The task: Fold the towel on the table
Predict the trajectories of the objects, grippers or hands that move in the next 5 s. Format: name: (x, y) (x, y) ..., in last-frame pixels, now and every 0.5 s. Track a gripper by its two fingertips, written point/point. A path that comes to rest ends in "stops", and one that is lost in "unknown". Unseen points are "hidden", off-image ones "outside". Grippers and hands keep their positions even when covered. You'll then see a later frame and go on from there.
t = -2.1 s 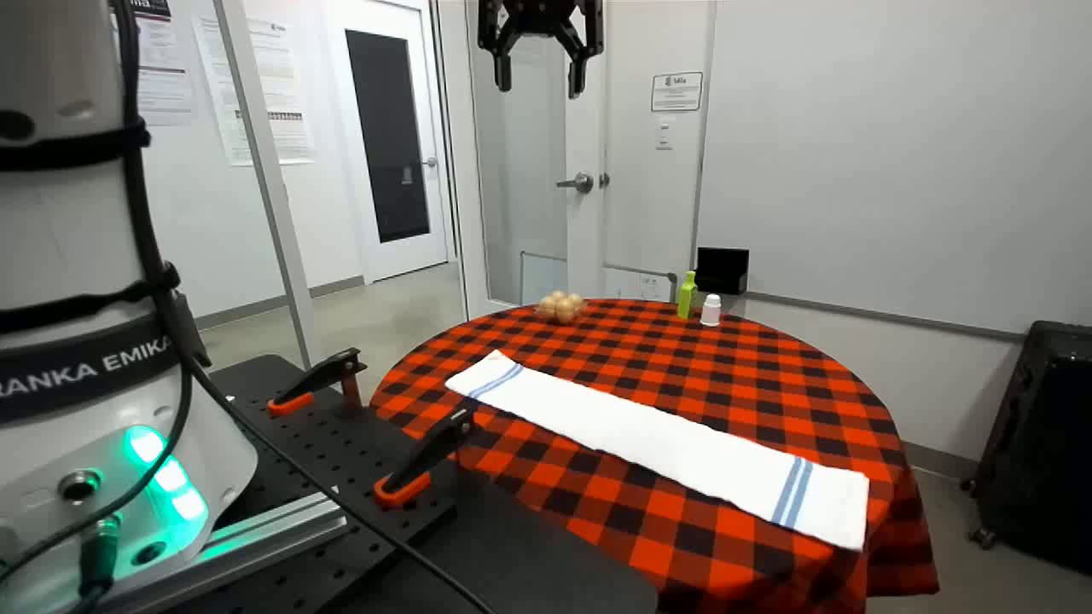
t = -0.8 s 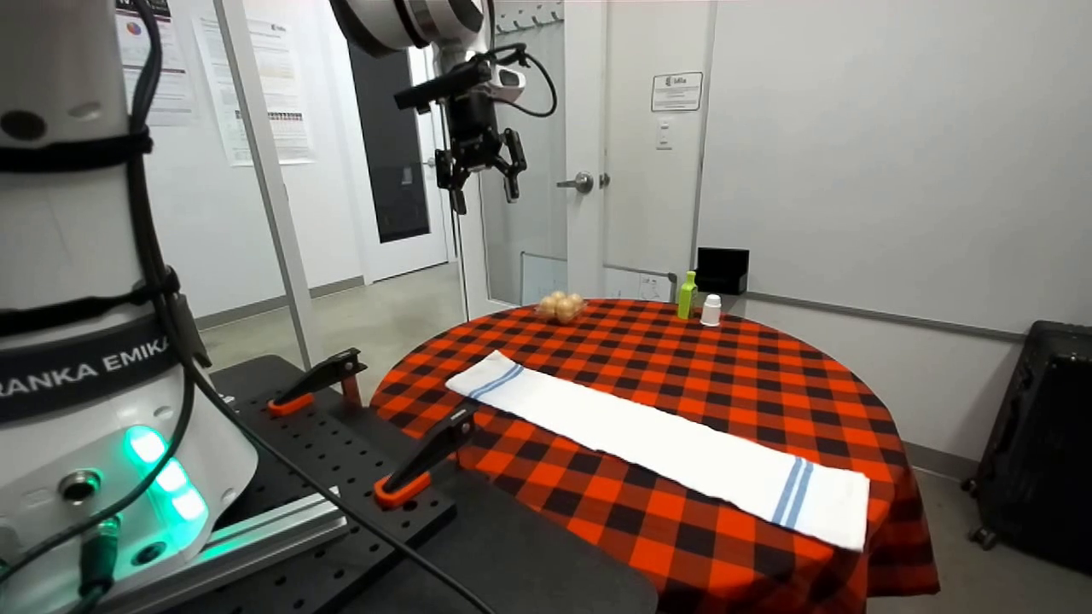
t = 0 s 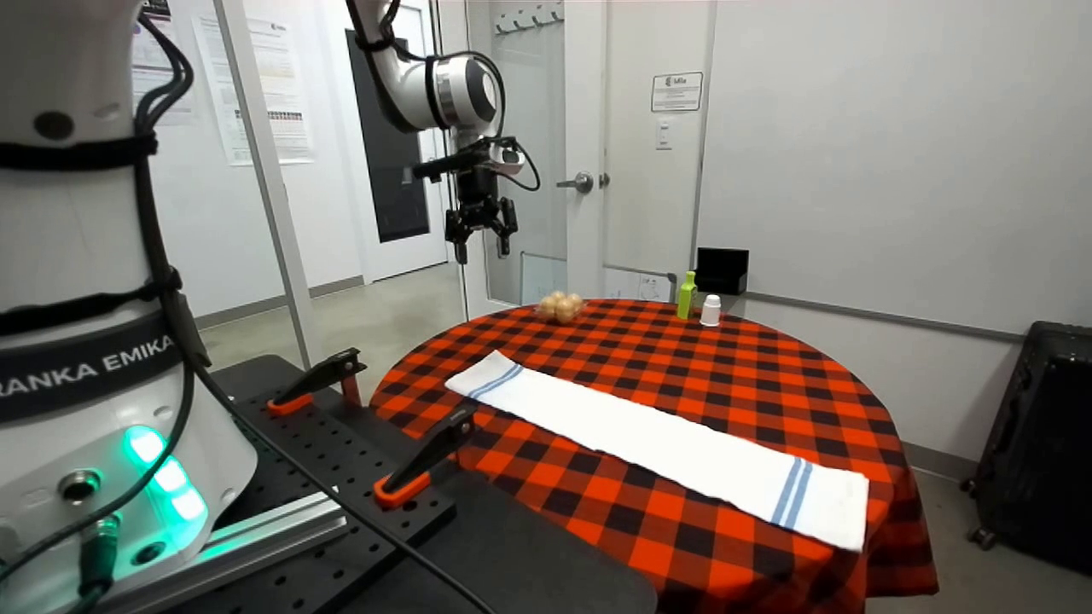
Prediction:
white towel with blue stripes: (657, 443) (657, 443) (657, 443) (657, 443) (657, 443) (657, 443) (657, 443) (655, 443) (629, 427) (573, 390) (544, 361)
gripper: (504, 258)/(466, 264) (470, 313)/(436, 319) (488, 327)/(459, 334) (498, 345)/(471, 350) (501, 356)/(475, 359) (496, 361)/(470, 364) (492, 368)/(473, 369) (485, 371)/(481, 371) (476, 353)/(475, 353) (455, 283)/(453, 284) (446, 233)/(444, 233)

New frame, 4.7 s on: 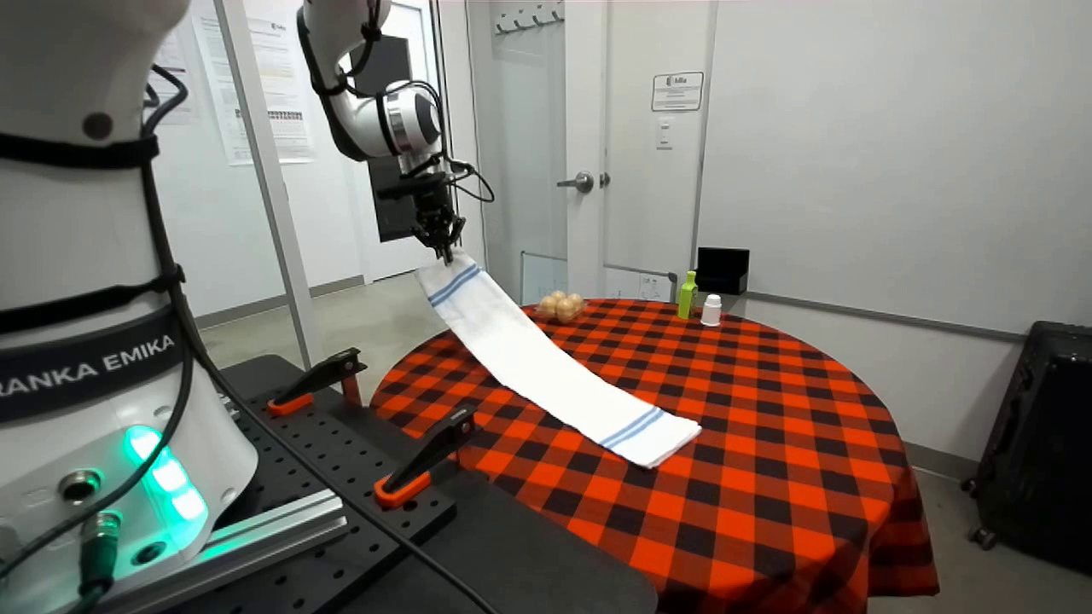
white towel with blue stripes: (551, 373) (540, 354) (537, 338) (545, 328) (557, 316) (571, 300) (580, 305) (595, 329) (609, 353) (608, 368) (605, 380)
gripper: (448, 264)/(446, 264) (453, 222)/(451, 222) (494, 203)/(492, 204) (527, 184)/(525, 185) (545, 172)/(543, 174) (572, 142)/(569, 144) (578, 150)/(575, 152) (618, 181)/(615, 183) (642, 217)/(639, 218) (667, 239)/(664, 240) (647, 266)/(644, 267)

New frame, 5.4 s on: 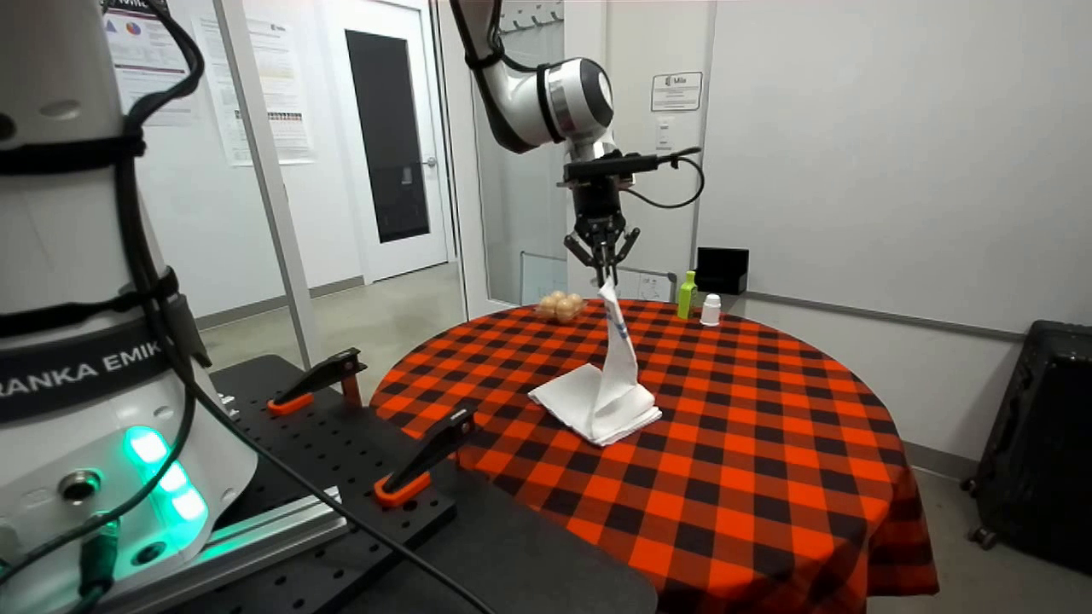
white towel with blue stripes: (602, 391) (589, 385) (578, 374) (578, 376) (584, 390) (587, 397) (591, 403) stops
gripper: (611, 290)/(608, 290) (552, 309)/(549, 309) (534, 291)/(532, 291) (550, 297)/(548, 296) (560, 337)/(557, 336) (574, 357)/(571, 356) (592, 374)/(588, 374) (607, 375)/(604, 375) (627, 345)/(625, 345) (635, 357)/(632, 357) (629, 369)/(618, 369)

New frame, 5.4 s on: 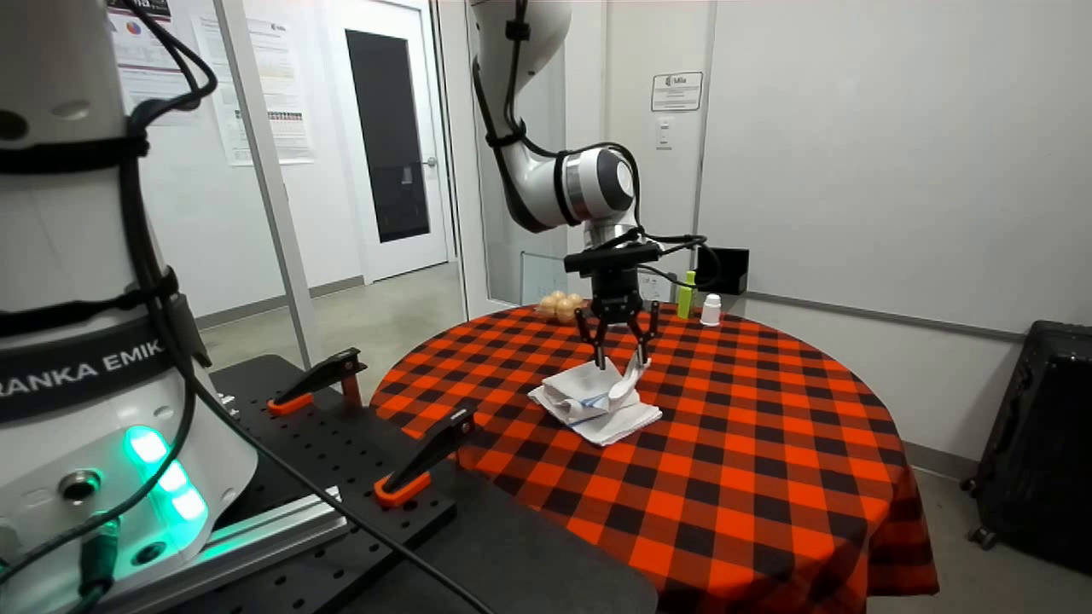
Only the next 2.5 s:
gripper: (641, 366)/(606, 369) (645, 343)/(593, 348) (600, 299)/(551, 300) (580, 265)/(533, 266) (562, 235)/(509, 237) (559, 232)/(505, 235)

